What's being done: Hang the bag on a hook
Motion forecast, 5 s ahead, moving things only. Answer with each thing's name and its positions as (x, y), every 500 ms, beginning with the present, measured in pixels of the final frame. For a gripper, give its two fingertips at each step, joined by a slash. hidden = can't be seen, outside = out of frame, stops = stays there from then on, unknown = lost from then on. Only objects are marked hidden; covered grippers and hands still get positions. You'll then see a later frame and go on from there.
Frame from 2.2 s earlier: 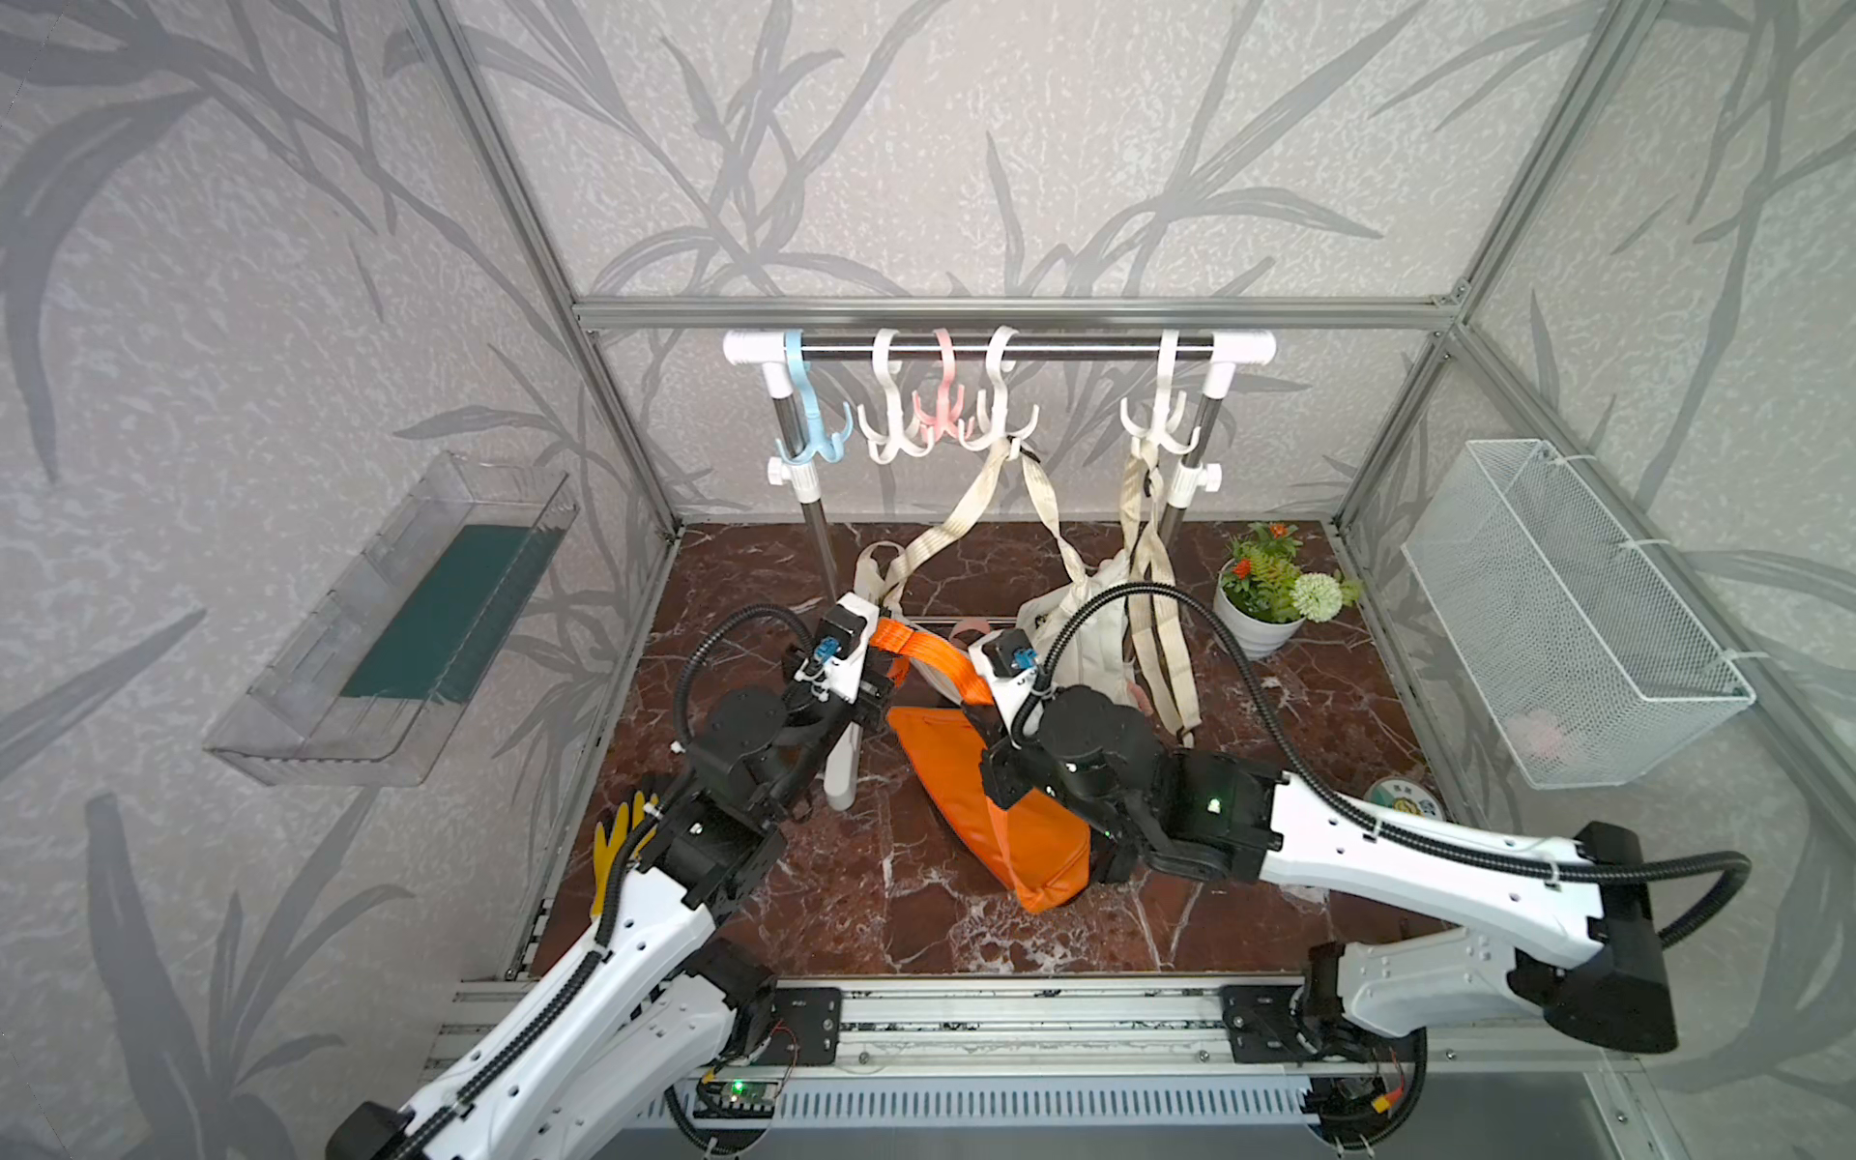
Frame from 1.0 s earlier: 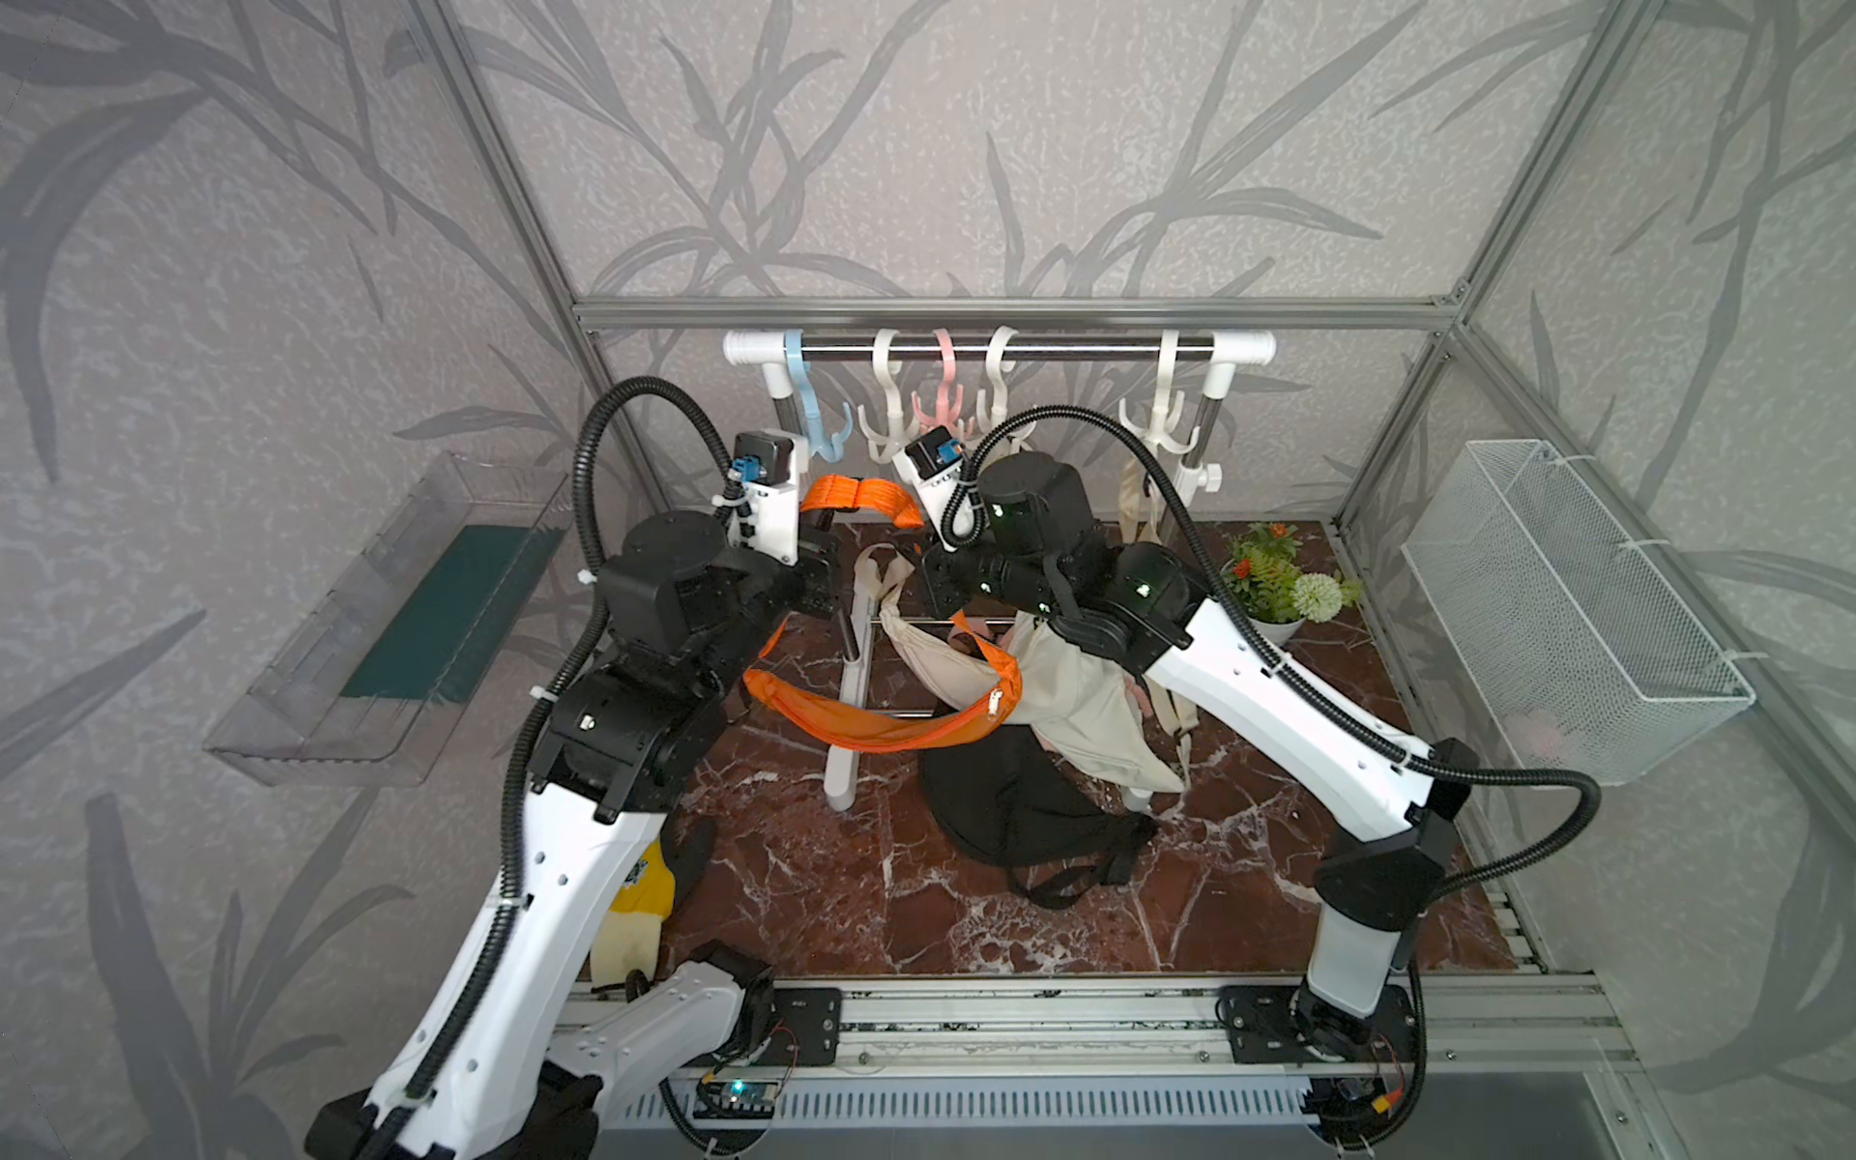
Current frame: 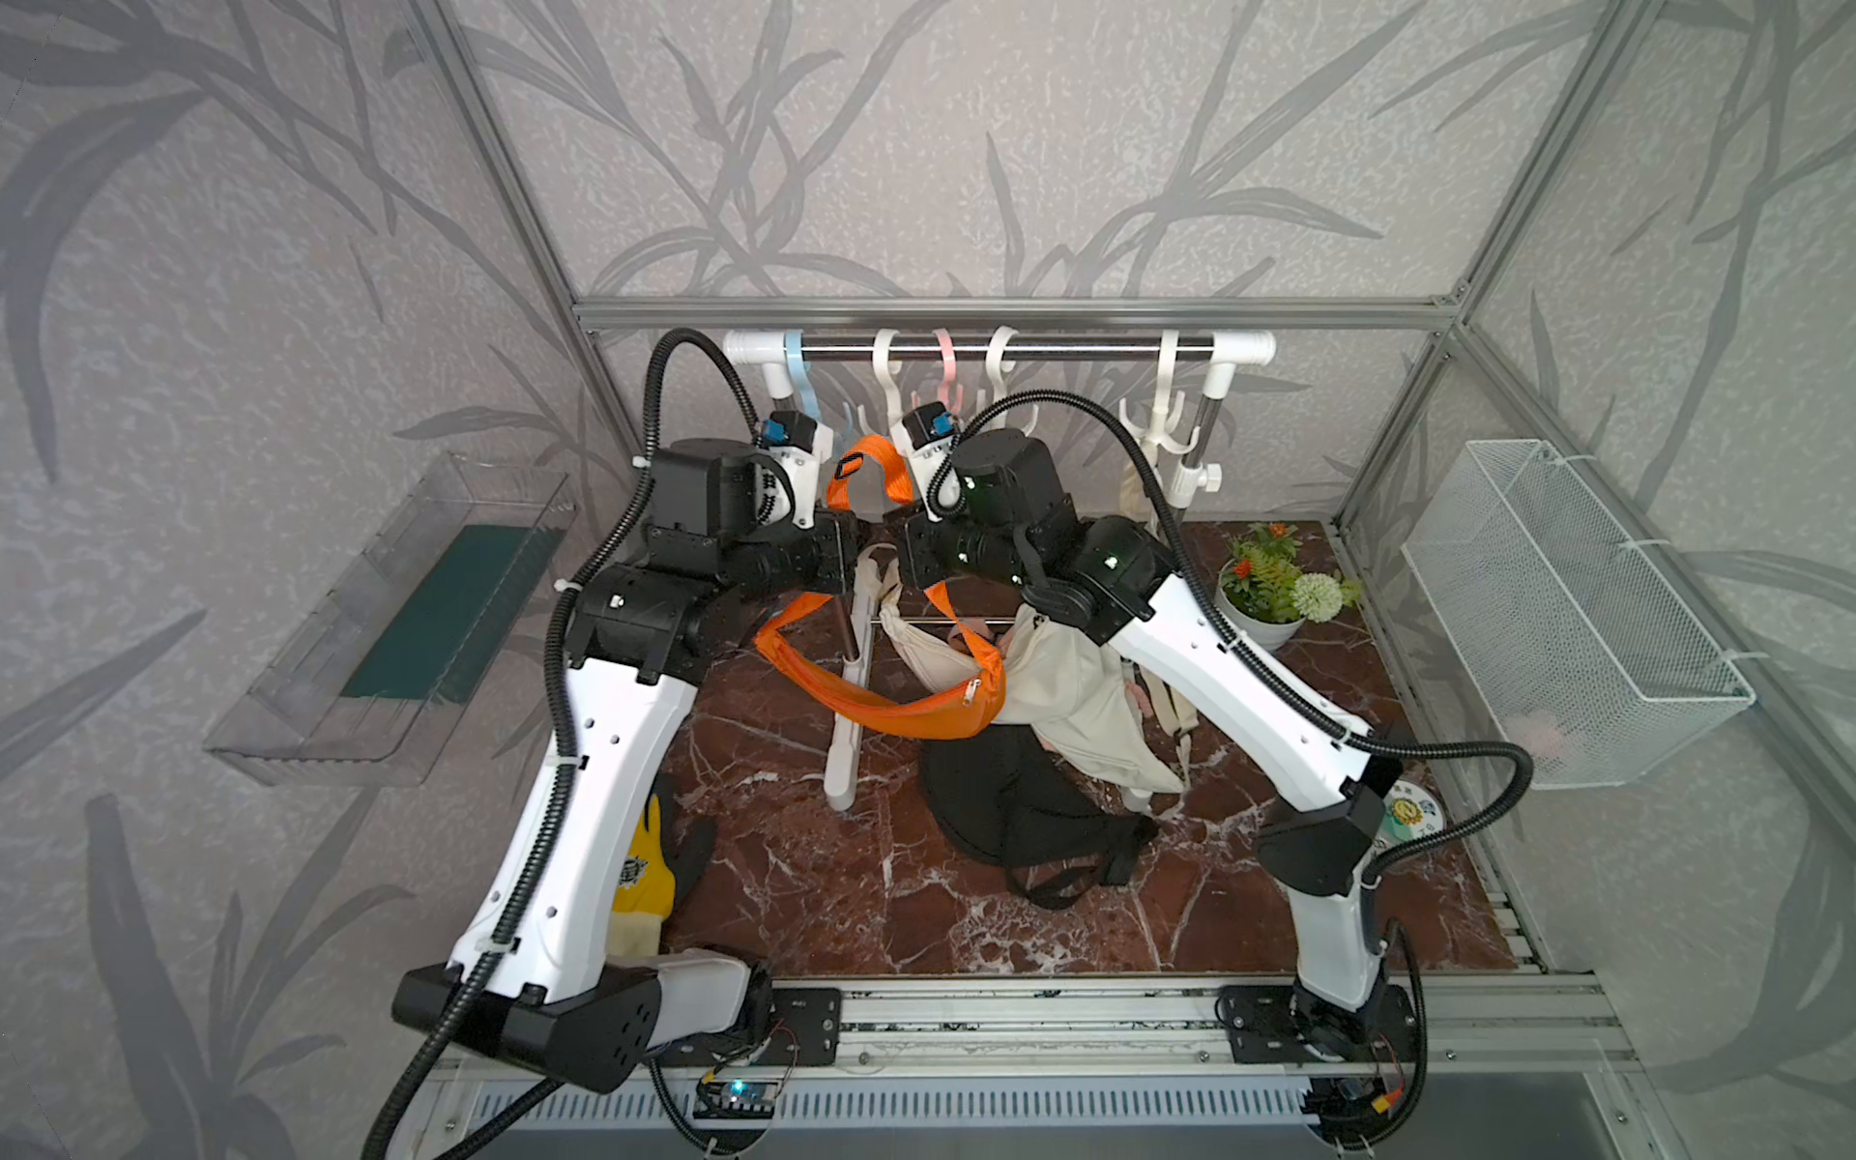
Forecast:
robot's left gripper: (872, 530)/(873, 530) (883, 536)/(884, 536) (879, 532)/(881, 532) (883, 545)/(884, 545) (873, 551)/(884, 550) (842, 553)/(875, 553) (806, 533)/(848, 536) (782, 527)/(833, 532) stops
robot's right gripper: (885, 519)/(887, 519) (897, 504)/(899, 503) (891, 495)/(893, 494) (895, 505)/(897, 504) (890, 520)/(906, 516) (920, 543)/(971, 526) (995, 562)/(1051, 540) (1031, 542)/(1044, 537) (1085, 522)/(1088, 521) (1096, 537)/(1142, 524) (1057, 656)/(1100, 615)

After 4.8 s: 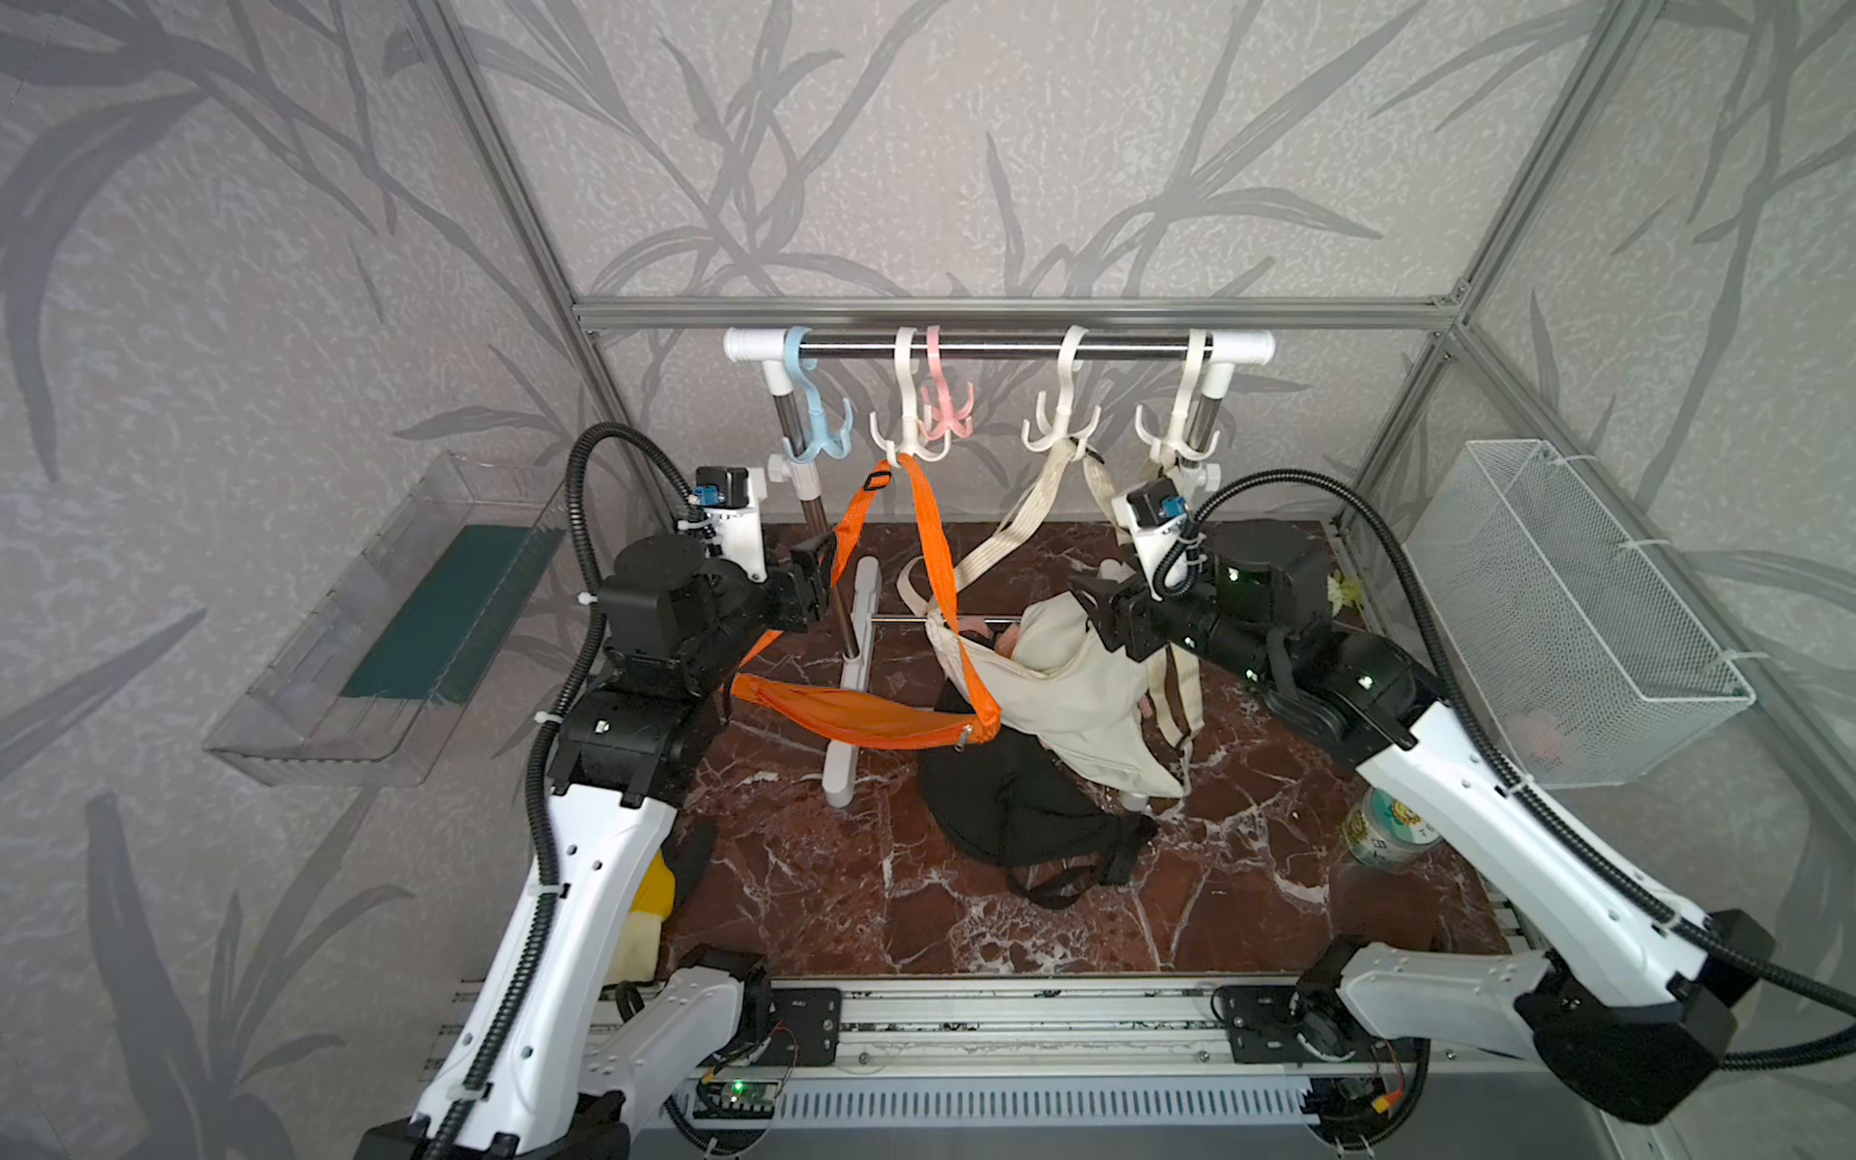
black sling bag: (1015, 803) (1015, 803) (1015, 803) (1015, 803) (1015, 803) (1017, 803) (1007, 818) (1008, 813) (1009, 784) (1045, 757) (1065, 753)
pink sling bag: (992, 644) (992, 644) (992, 644) (992, 644) (992, 644) (992, 644) (990, 661) hidden hidden (1001, 696) (1001, 696)
robot's left gripper: (778, 531)/(831, 537) (774, 531)/(827, 536) (766, 531)/(821, 535) (765, 536)/(821, 540) (764, 533)/(820, 537) (765, 533)/(820, 538) (825, 544)/(877, 565) (904, 567)/(942, 615) (979, 586)/(1014, 639) (995, 583)/(1031, 634) (1064, 597)/(1066, 600)
robot's right gripper: (1069, 584)/(1118, 553) (1026, 792)/(1058, 743) (999, 845)/(1038, 814) (1028, 815)/(1044, 807) (997, 839)/(1037, 817) (1011, 823)/(1014, 822) (1047, 681)/(1049, 680) (1027, 612)/(1030, 610) (1027, 571)/(1029, 569) (1051, 572)/(1054, 569) (1090, 572)/(1092, 569)

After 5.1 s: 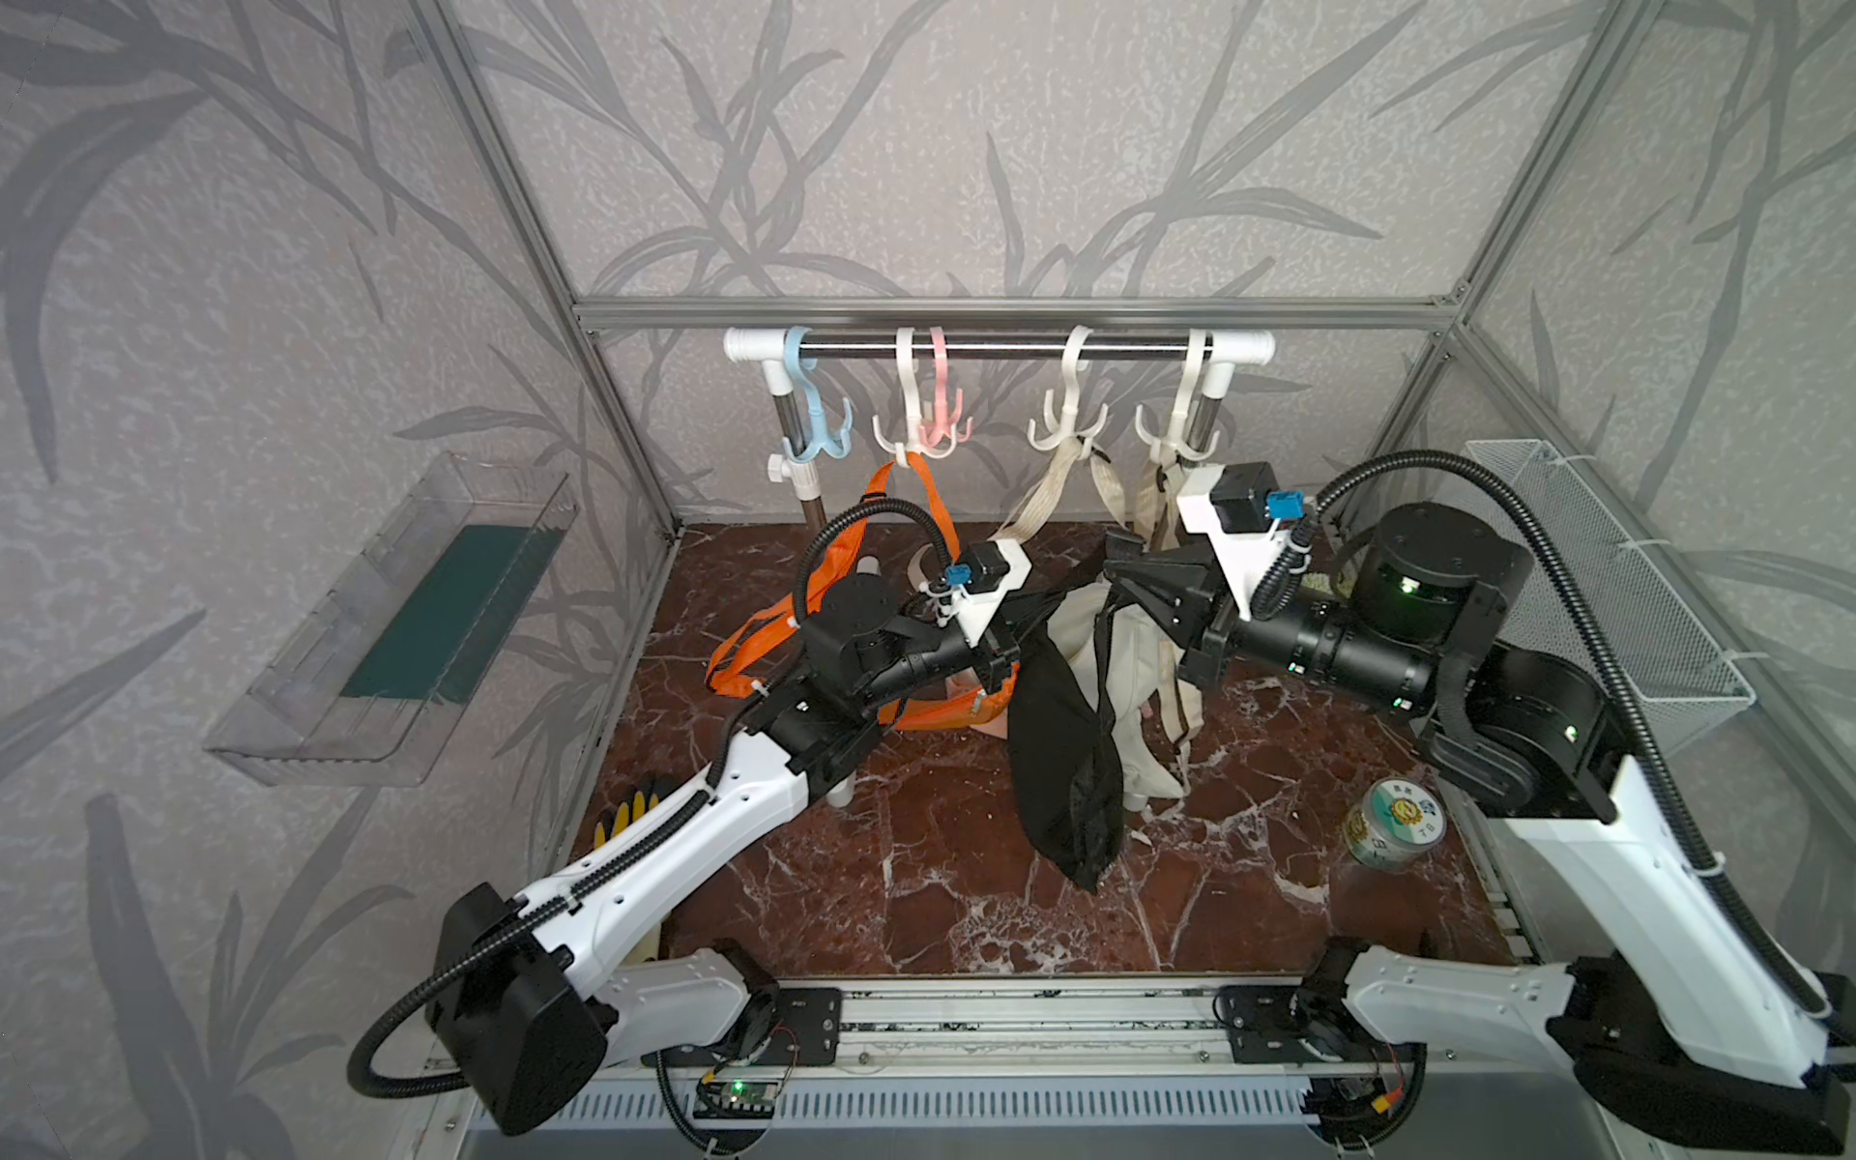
black sling bag: (1067, 754) (1091, 721) (1070, 676) (1039, 655) (975, 632) stops
robot's left gripper: (1065, 593)/(1066, 595) (1057, 571)/(1057, 572) (1013, 557)/(1013, 559) (960, 490)/(961, 491) (915, 467)/(916, 467) (938, 445)/(939, 446) (944, 454)/(945, 454) (951, 480)/(953, 481) (918, 482)/(961, 502) (869, 483)/(925, 508) (895, 576)/(947, 619)
robot's right gripper: (1106, 567)/(1108, 564) (1158, 532)/(1161, 529) (1134, 488)/(1137, 485) (1002, 490)/(1005, 488) (1008, 445)/(1011, 444) (982, 420)/(985, 419) (979, 426)/(982, 425) (973, 467)/(980, 463) (1013, 512)/(1061, 483) (1150, 594)/(1205, 580) (1121, 603)/(1170, 595)

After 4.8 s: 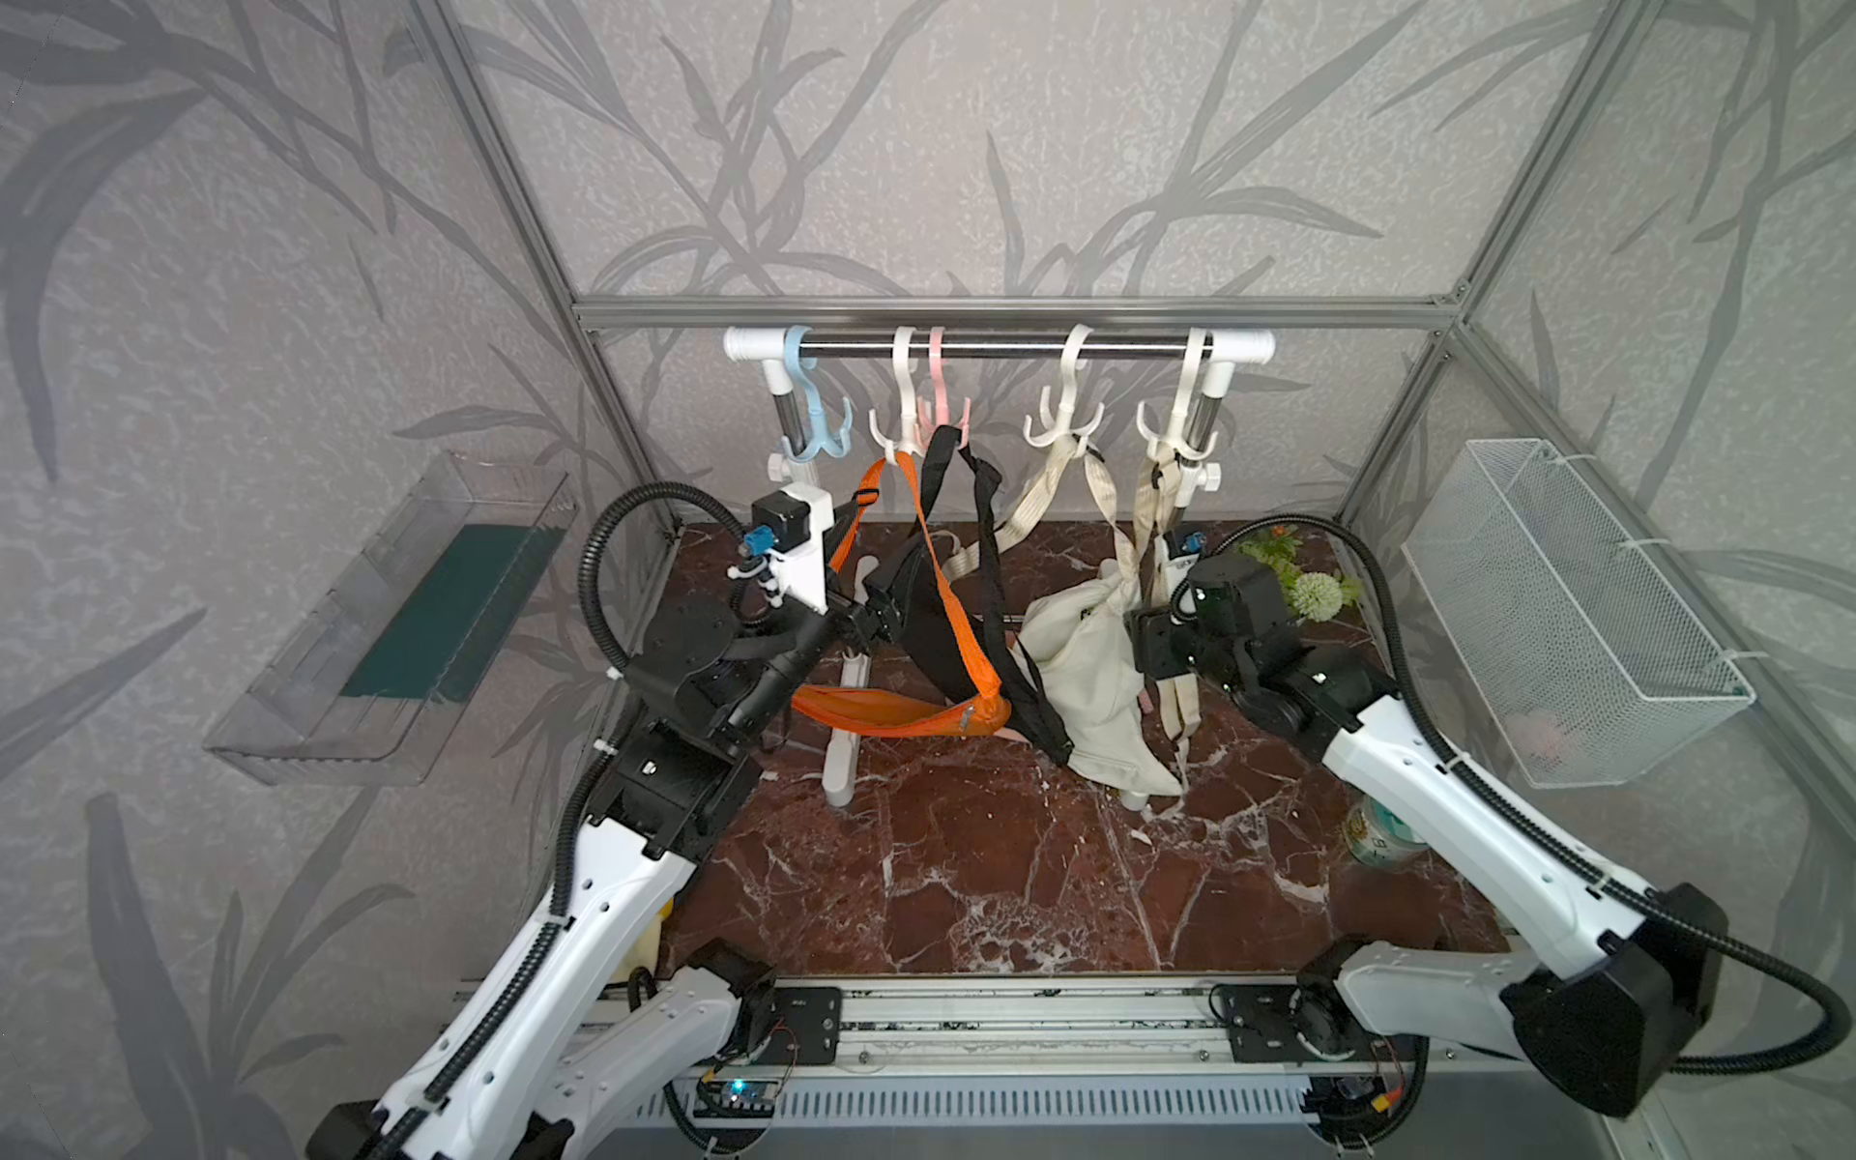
black sling bag: (969, 629) (963, 621) (957, 609) (954, 601) (963, 601) stops
cream sling bag: (1087, 658) (1082, 635) (1080, 621) (1079, 614) (1073, 599) stops
robot's left gripper: (860, 509)/(923, 540) (933, 641)/(973, 685) (954, 687)/(992, 715) (963, 691)/(967, 693) (936, 639)/(938, 639) (914, 617)/(916, 617) (909, 613)/(911, 614) (905, 610)/(906, 611) stops
robot's right gripper: (1129, 619)/(1180, 608) (1106, 576)/(1153, 569) (1101, 568)/(1153, 559) (1089, 717)/(1135, 687) (1011, 808)/(1040, 769) (966, 762)/(992, 727) (986, 723)/(992, 716) (973, 716)/(974, 714) (975, 753)/(996, 717) (996, 741)/(1016, 706) (1004, 714)/(1005, 713)

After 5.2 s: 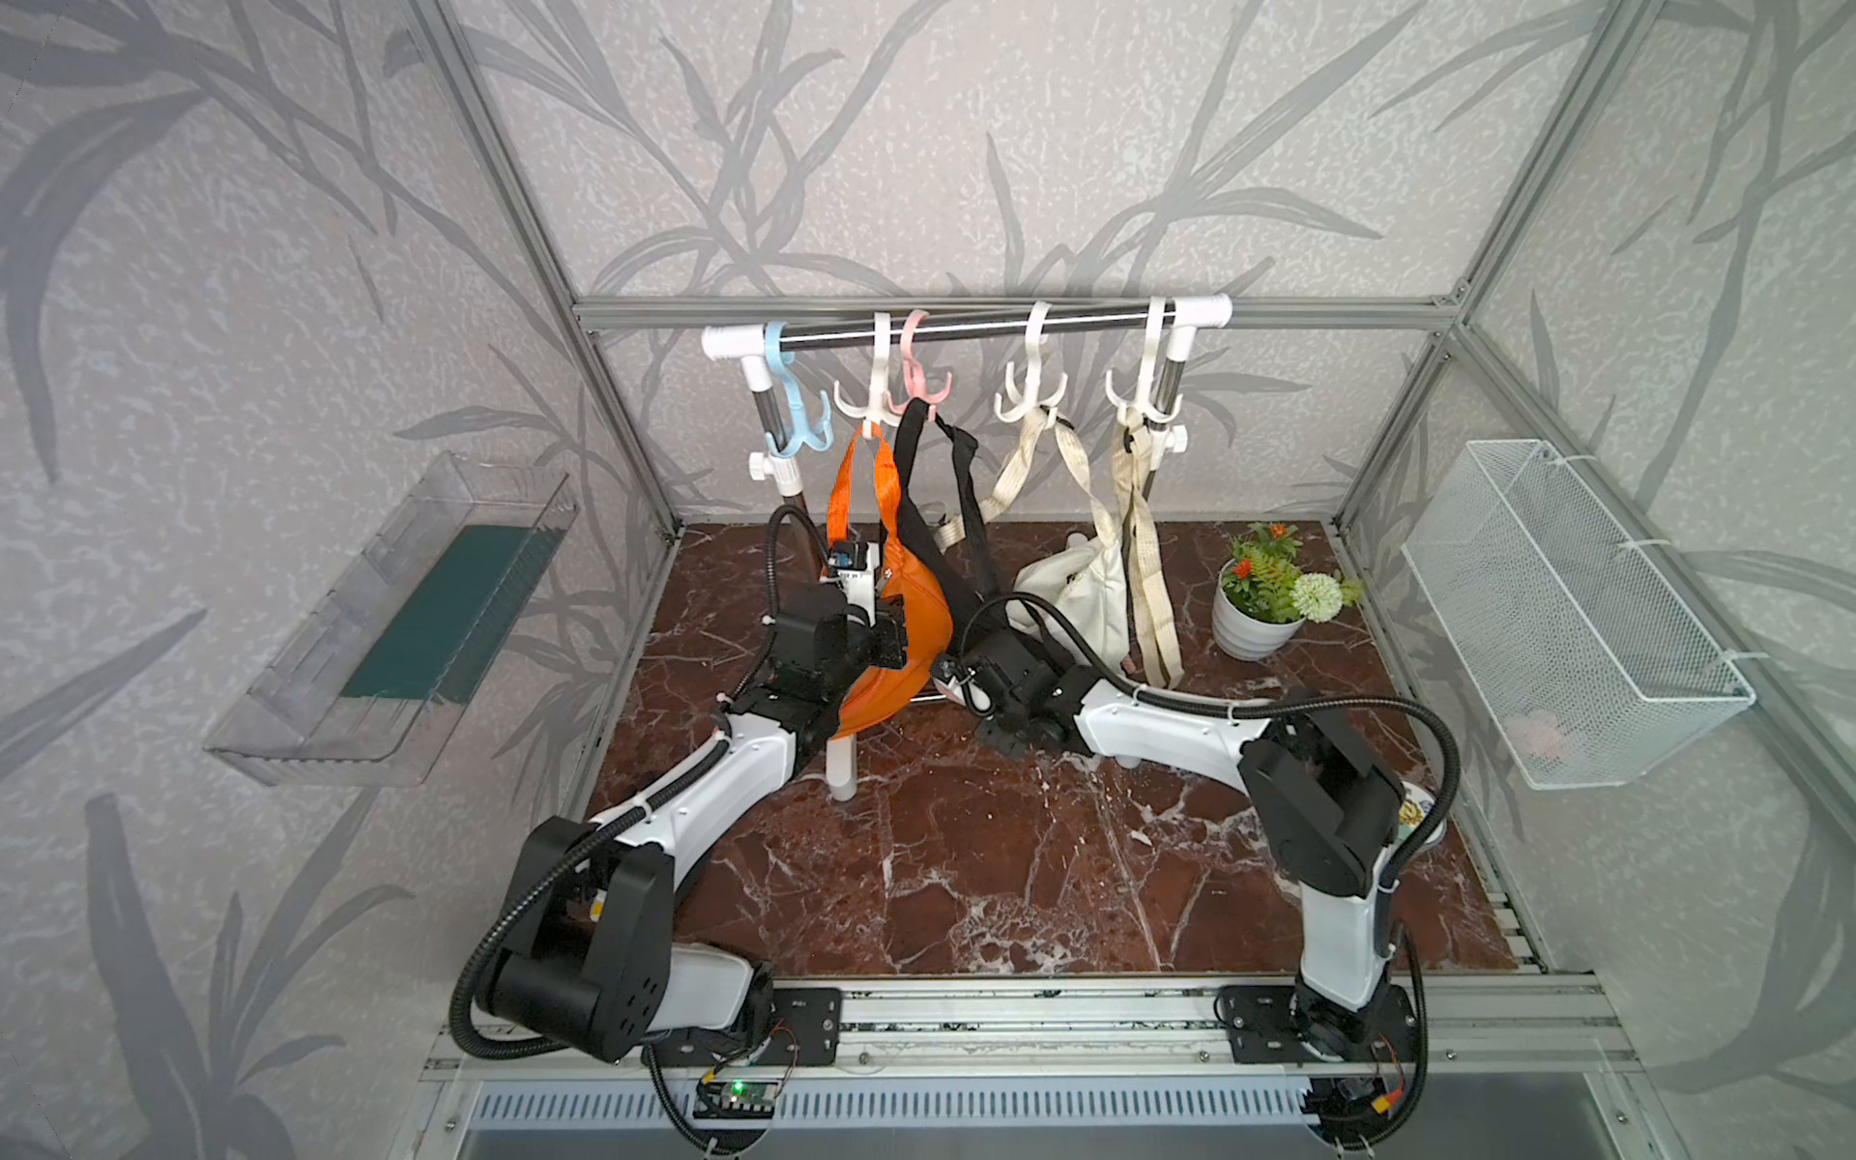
robot's right gripper: (996, 707)/(997, 705) (991, 736)/(1011, 700) (986, 736)/(1007, 699) (991, 706)/(994, 702) (984, 699)/(986, 697) (1023, 737)/(1052, 704) (1150, 724)/(1213, 712) (1114, 723)/(1138, 720) (1172, 631)/(1177, 631) (1185, 636)/(1221, 638) (1127, 653)/(1169, 652)

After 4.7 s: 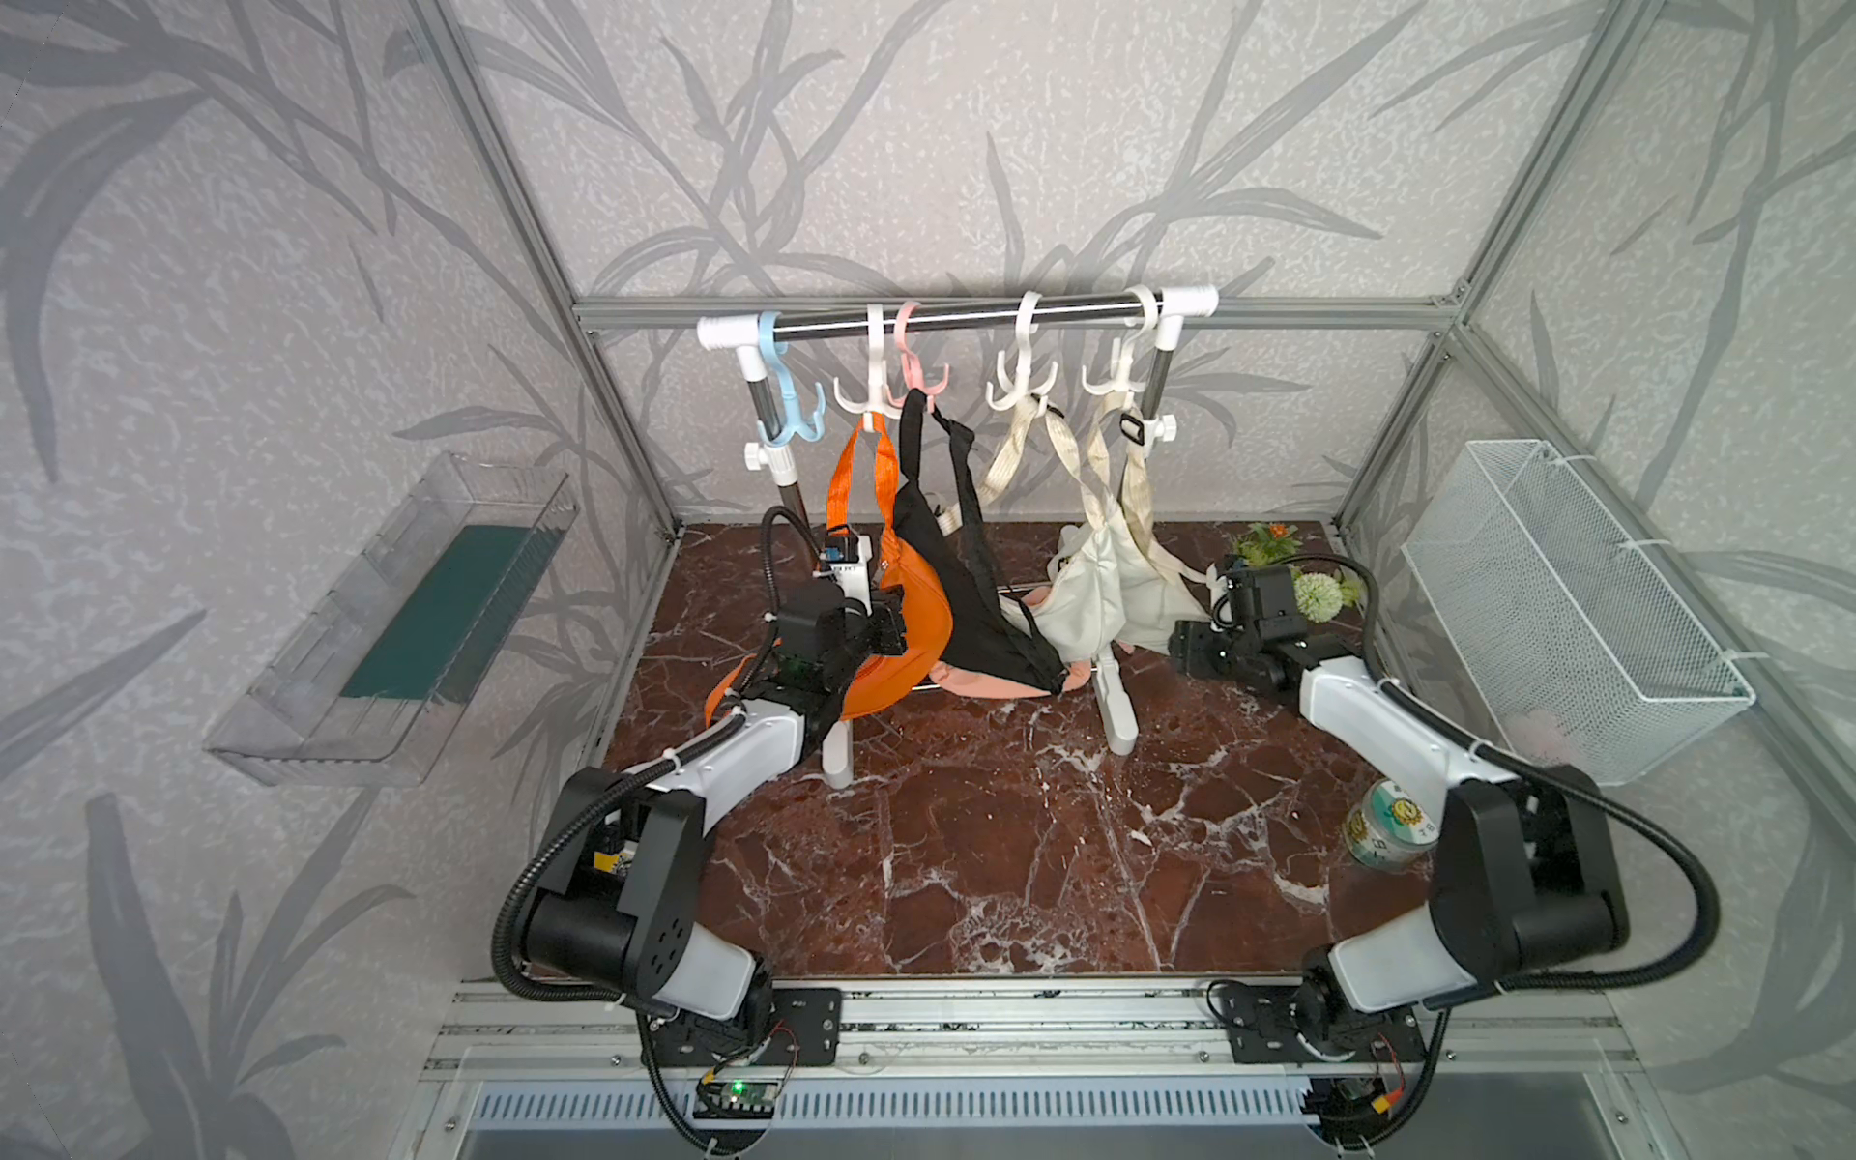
pink sling bag: (1001, 667) (1001, 667) (1001, 667) (1001, 667) (1001, 667) (1001, 667) (1002, 667) (1025, 661) (1085, 663) (1098, 712) (1116, 688)
robot's left gripper: (897, 589)/(898, 589) (896, 589)/(898, 589) (896, 589)/(898, 589) (898, 589)/(900, 589) (899, 589)/(900, 589) (899, 589)/(900, 589) (899, 589)/(901, 589) (899, 589)/(901, 589) (899, 576)/(901, 576) (895, 574)/(909, 573) (866, 566)/(915, 561)
robot's right gripper: (1167, 645)/(1216, 648) (1090, 668)/(1128, 666) (1176, 654)/(1195, 655) (1156, 648)/(1211, 642) (1077, 725)/(1112, 716) (1085, 681)/(1112, 682) (1065, 666)/(1091, 668) (1085, 656)/(1087, 656) (1131, 675)/(1134, 675) (1155, 723)/(1158, 722) (1196, 655)/(1198, 654)

